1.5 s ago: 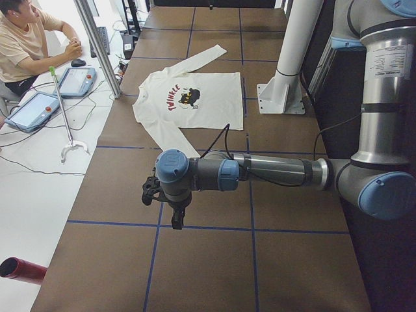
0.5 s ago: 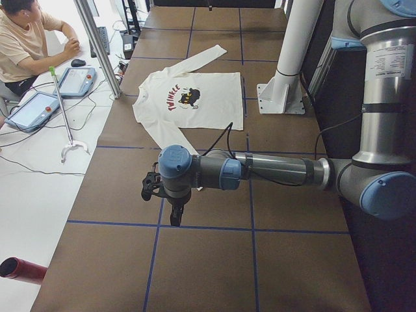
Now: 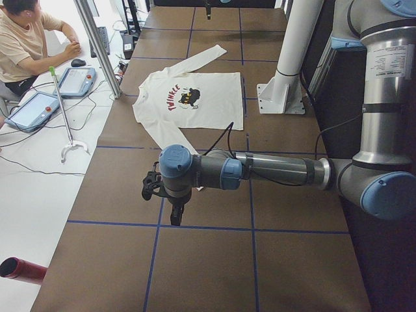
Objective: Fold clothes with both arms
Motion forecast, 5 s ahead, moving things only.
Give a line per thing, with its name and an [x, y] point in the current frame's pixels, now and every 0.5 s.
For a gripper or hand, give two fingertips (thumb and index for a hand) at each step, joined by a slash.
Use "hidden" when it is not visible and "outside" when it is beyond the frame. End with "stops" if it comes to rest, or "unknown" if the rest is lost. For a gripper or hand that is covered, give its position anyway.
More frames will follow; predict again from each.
hand on the left: [73, 43]/[78, 43] [74, 43]/[78, 43] [74, 42]/[79, 42] [74, 43]/[79, 43] [75, 44]/[79, 44] [75, 44]/[80, 44] [72, 41]/[76, 42] [55, 45]/[59, 48] [41, 59]/[45, 62] [43, 60]/[47, 62] [44, 60]/[48, 63]
hand on the right: [73, 44]/[79, 47] [73, 44]/[79, 47] [73, 44]/[79, 47] [73, 44]/[79, 48] [73, 44]/[80, 48] [73, 44]/[80, 49] [73, 45]/[81, 49] [73, 48]/[81, 48] [70, 47]/[77, 47] [62, 44]/[68, 44] [55, 42]/[59, 43]
robot's left gripper: [178, 220]/[184, 197] [178, 218]/[183, 195] [177, 218]/[183, 194] [177, 218]/[183, 194] [178, 218]/[183, 194] [177, 217]/[183, 194] [176, 207]/[182, 184] [174, 198]/[182, 176] [174, 196]/[182, 174] [174, 196]/[182, 174] [178, 185]/[184, 164]
robot's right gripper: [209, 22]/[208, 18] [212, 37]/[212, 32] [216, 46]/[217, 41] [218, 48]/[219, 44] [217, 48]/[218, 46] [218, 47]/[218, 47] [212, 45]/[212, 45] [188, 50]/[188, 50] [173, 88]/[173, 88] [181, 111]/[181, 111] [177, 111]/[179, 109]

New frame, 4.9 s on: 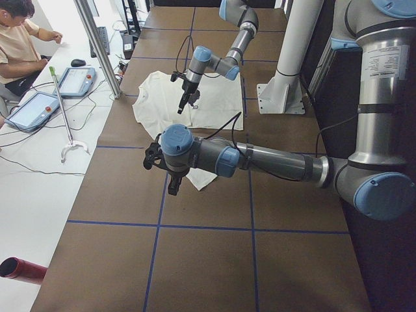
cream long-sleeve shirt: [184, 113] [184, 113] [184, 113] [184, 113] [184, 112] [184, 111] [185, 107] [186, 103] stops
hand on the left: [44, 60]/[48, 62] [45, 61]/[49, 63] [45, 62]/[49, 64] [46, 63]/[49, 64] [46, 62]/[49, 63] [46, 61]/[49, 62] [46, 62]/[49, 62] [46, 62]/[49, 63] [46, 62]/[50, 62] [47, 59]/[51, 59] [49, 55]/[53, 55]
hand on the right: [56, 41]/[60, 42] [50, 46]/[55, 48] [44, 52]/[49, 54] [40, 56]/[45, 58] [39, 55]/[44, 57] [38, 54]/[43, 56] [38, 53]/[44, 53] [38, 51]/[44, 51] [42, 50]/[48, 49] [50, 48]/[56, 47] [57, 45]/[62, 44]
robot's left gripper: [176, 188]/[184, 167] [187, 183]/[189, 165] [194, 189]/[194, 173] [196, 193]/[196, 180] [201, 191]/[201, 179] [201, 176]/[201, 175] [196, 145]/[196, 145] [183, 88]/[183, 88] [183, 68]/[183, 68] [186, 66]/[186, 64] [190, 68]/[189, 59]
robot's right gripper: [179, 113]/[180, 110] [170, 90]/[175, 87] [172, 57]/[178, 55] [175, 52]/[181, 51] [176, 53]/[181, 52] [176, 53]/[181, 52] [176, 50]/[182, 49] [181, 34]/[186, 34] [185, 23]/[189, 24] [187, 22]/[191, 23] [189, 31]/[194, 31]

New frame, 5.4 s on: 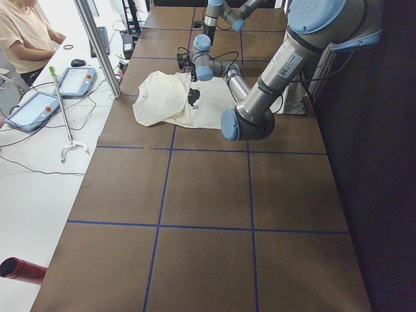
hand on the left: [53, 50]/[57, 49] [59, 42]/[62, 42] [62, 37]/[65, 37] [64, 35]/[67, 35] [63, 35]/[67, 35] [61, 39]/[65, 39] [59, 42]/[62, 43] stops
robot's left gripper: [192, 81]/[190, 70] [187, 86]/[184, 75] [187, 87]/[184, 76] [187, 87]/[184, 76] [187, 88]/[184, 76] [214, 102]/[211, 92] [239, 126]/[235, 118] [245, 130]/[241, 123] [245, 131]/[241, 124] [244, 132]/[242, 128] [243, 130]/[243, 130]
robot's right gripper: [202, 56]/[208, 54] [228, 74]/[233, 70] [235, 77]/[240, 73] [235, 76]/[239, 72] [238, 74]/[238, 74] [240, 72]/[241, 71] stops

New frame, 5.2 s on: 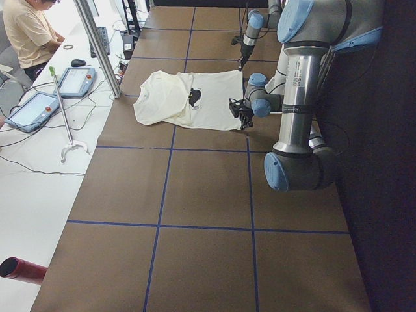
cream long-sleeve shirt: [189, 100] [193, 98] [196, 95] [188, 97] [182, 97] stops
robot's left gripper: [243, 129]/[242, 129] [247, 114]/[247, 114] [249, 100]/[249, 100] [205, 104]/[205, 104] [171, 107]/[171, 107] [160, 116]/[160, 116] [159, 118]/[159, 118] [158, 116]/[157, 112] stops
robot's right gripper: [240, 71]/[240, 71] [245, 65]/[245, 65] [241, 56]/[241, 56] [209, 58]/[209, 58] [182, 61]/[182, 61] [171, 67]/[171, 67] [169, 68]/[169, 68] [170, 66]/[172, 64] [192, 68]/[196, 65] [201, 72]/[205, 70] [203, 73]/[208, 71]

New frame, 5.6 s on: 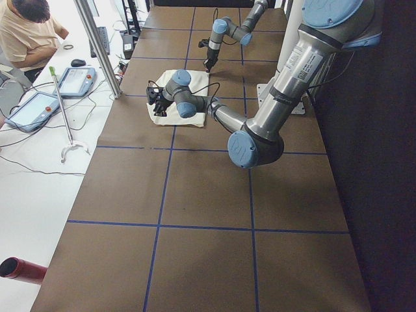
cream long-sleeve shirt: [180, 97] [203, 88] [218, 81] [220, 81] [222, 81] [223, 81] [222, 81] [215, 84] [206, 88] [202, 89] [198, 91]
hand on the left: outside outside [48, 44]/[52, 47] [46, 49]/[50, 52] [44, 55]/[48, 58] [54, 52]/[59, 54] [72, 45]/[77, 45] [77, 43]/[82, 43] [78, 44]/[83, 44] [77, 44]/[81, 44] [75, 43]/[80, 43]
hand on the right: outside outside [51, 47]/[54, 51] [46, 50]/[50, 54] [42, 53]/[46, 57] [52, 50]/[57, 54] [69, 44]/[76, 47] [75, 43]/[81, 46] stops
robot's left gripper: [155, 115]/[155, 111] [156, 110]/[155, 107] [167, 94]/[167, 90] [194, 91]/[193, 86] [216, 106]/[213, 100] [228, 112]/[223, 106] [221, 109]/[221, 109] [207, 103]/[207, 103] [169, 97]/[169, 97] [159, 95]/[158, 90] [164, 93]/[162, 86]
robot's right gripper: [208, 73]/[208, 73] [228, 64]/[228, 64] [259, 60]/[259, 59] [250, 59]/[254, 55] [226, 56]/[234, 54] [218, 57]/[225, 55] [217, 57]/[224, 55] [216, 58]/[223, 56] [214, 60]/[221, 58] [212, 63]/[219, 61] [217, 74]/[224, 70]

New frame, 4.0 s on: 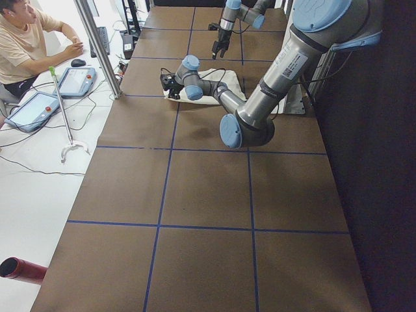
cream long-sleeve shirt: [206, 88] [202, 89] [199, 90] [197, 91] [197, 91] [197, 91] [197, 91] [198, 90] stops
robot's left gripper: [172, 97]/[172, 97] [159, 96]/[158, 91] [163, 93]/[162, 86] [166, 93]/[164, 86] [166, 94]/[164, 87] [166, 94]/[164, 87] [166, 94]/[165, 87] [195, 93]/[192, 86] [229, 98]/[225, 91] [243, 107]/[239, 101] [243, 108]/[239, 103]
robot's right gripper: [214, 60]/[221, 58] [212, 62]/[219, 60] [217, 73]/[223, 70] [222, 76]/[228, 70] [226, 78]/[231, 73] [227, 78]/[230, 75] [229, 76]/[229, 76] [232, 72]/[232, 72] stops

